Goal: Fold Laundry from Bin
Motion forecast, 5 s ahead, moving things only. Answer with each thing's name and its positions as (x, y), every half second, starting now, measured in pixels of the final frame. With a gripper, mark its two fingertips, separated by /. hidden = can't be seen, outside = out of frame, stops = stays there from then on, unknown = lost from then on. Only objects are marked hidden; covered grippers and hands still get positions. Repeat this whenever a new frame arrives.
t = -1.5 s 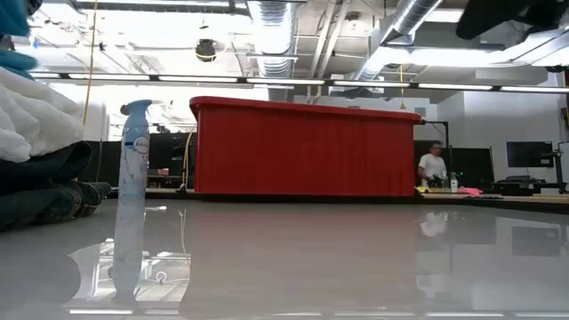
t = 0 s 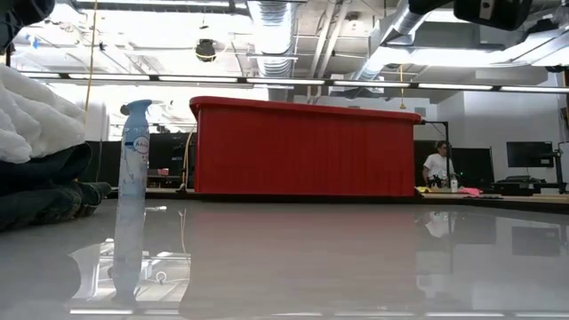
robot's right gripper: (414, 7)/(414, 9) (415, 7)/(415, 10) (414, 6)/(415, 10) (401, 3)/(402, 7) (397, 11)/(397, 14) (395, 14)/(395, 17) (399, 12)/(399, 15) (393, 14)/(394, 17) outside outside (341, 92)/(342, 91)

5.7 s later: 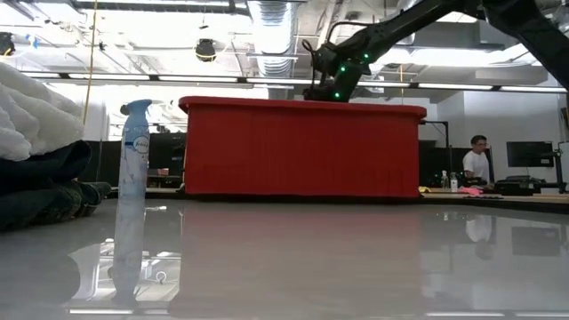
robot's left gripper: outside outside outside outside outside outside outside outside (291, 60)/(291, 60) (296, 106)/(296, 106) (290, 121)/(290, 121)
robot's right gripper: (321, 140)/(321, 139) (327, 139)/(328, 139) (331, 140)/(332, 140) (330, 139)/(331, 139) (330, 139)/(331, 139) (331, 139)/(331, 139) (331, 139)/(331, 139) (331, 139)/(332, 139) (336, 109)/(337, 109) (333, 125)/(335, 125) (327, 159)/(333, 160)

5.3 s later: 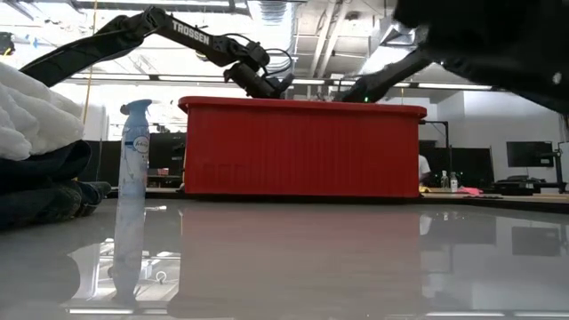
navy pants with white tag: hidden hidden hidden hidden (349, 28) (321, 159) (292, 177) (274, 188) (274, 188) (275, 186) (249, 176)
robot's left gripper: (292, 120)/(292, 120) (296, 119)/(296, 119) (299, 116)/(299, 116) (285, 53)/(285, 53) outside outside outside (206, 133)/(219, 122) (184, 186)/(200, 177) (187, 211)/(200, 201) (228, 124)/(228, 124)
robot's right gripper: (330, 173)/(343, 174) (339, 207)/(350, 204) (340, 161)/(341, 161) (329, 56)/(330, 56) outside outside outside outside outside outside outside

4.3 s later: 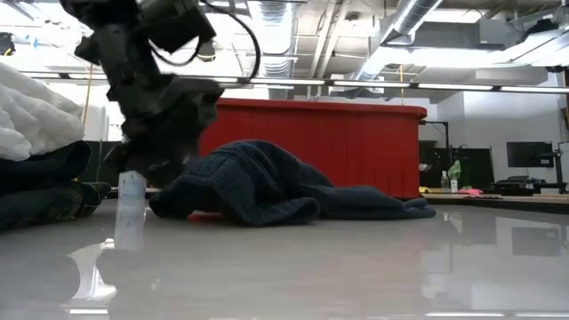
navy pants with white tag: (274, 188) (276, 183) (221, 166) (217, 156) (215, 156) (223, 156) (249, 150) (288, 132) (295, 116) (316, 117) (322, 108)
robot's left gripper: (191, 191)/(206, 179) (215, 168)/(216, 167) (209, 74)/(209, 74) (201, 56)/(201, 56) (201, 56)/(201, 56) (197, 52)/(197, 52) (204, 65)/(204, 65) (228, 77)/(228, 77) (219, 60)/(219, 60) (239, 52)/(239, 52) (238, 52)/(238, 52)
robot's right gripper: outside outside outside (306, 24)/(294, 40) (263, 101)/(253, 115) (284, 156)/(270, 167) (315, 124)/(315, 124) (349, 75)/(349, 75) (370, 67)/(369, 68) (395, 74)/(395, 75) (391, 57)/(391, 57)

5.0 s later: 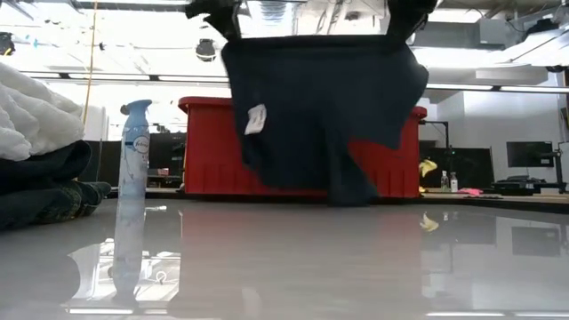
navy pants with white tag: (322, 108) (313, 141) (311, 158) (271, 172) (246, 185) (244, 187) (244, 187) (245, 187) (261, 190) (334, 188) (420, 185)
robot's left gripper: (238, 52)/(238, 52) (161, 70)/(161, 70) (153, 116)/(153, 116) (179, 132)/(179, 132) (187, 137)/(188, 140) (190, 142)/(193, 146) (216, 134)/(221, 131) (216, 135)/(221, 132) (216, 135)/(221, 132) (216, 135)/(220, 133) (253, 136)/(258, 130)
robot's right gripper: (391, 57)/(391, 57) (423, 85)/(423, 85) (410, 104)/(410, 104) (349, 153)/(349, 153) (347, 143)/(345, 148) (298, 142)/(294, 143) (303, 136)/(303, 134) (319, 184)/(322, 186) (338, 217)/(338, 216) (398, 147)/(398, 147) (439, 127)/(438, 128)

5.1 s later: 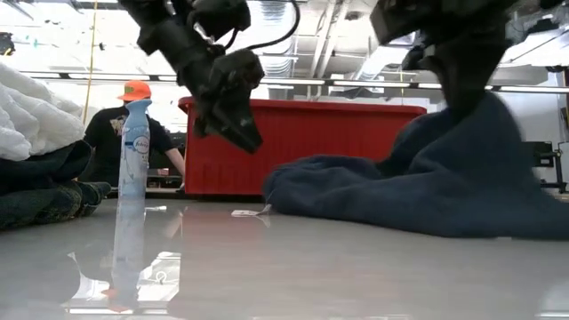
navy pants with white tag: (437, 185) (459, 201) (453, 205) (453, 205) (453, 205) (451, 204) (448, 203) (445, 205) (442, 211) (437, 212) (429, 210)
robot's left gripper: (255, 145)/(261, 139) (290, 120)/(295, 112) (294, 105)/(298, 93) (295, 162)/(301, 149) (292, 172)/(300, 162) (293, 172)/(301, 163) (335, 85)/(342, 72) (359, 126)/(364, 109) (328, 164)/(333, 147) (275, 204)/(279, 192) (278, 203)/(282, 193)
robot's right gripper: (456, 123)/(455, 123) (567, 146)/(557, 148) (537, 40)/(517, 62) (381, 121)/(382, 121) (391, 162)/(388, 170) (395, 136)/(378, 150) (396, 135)/(376, 147) (431, 160)/(403, 172) (388, 106)/(378, 113) (358, 181)/(353, 186) (357, 218)/(355, 221)

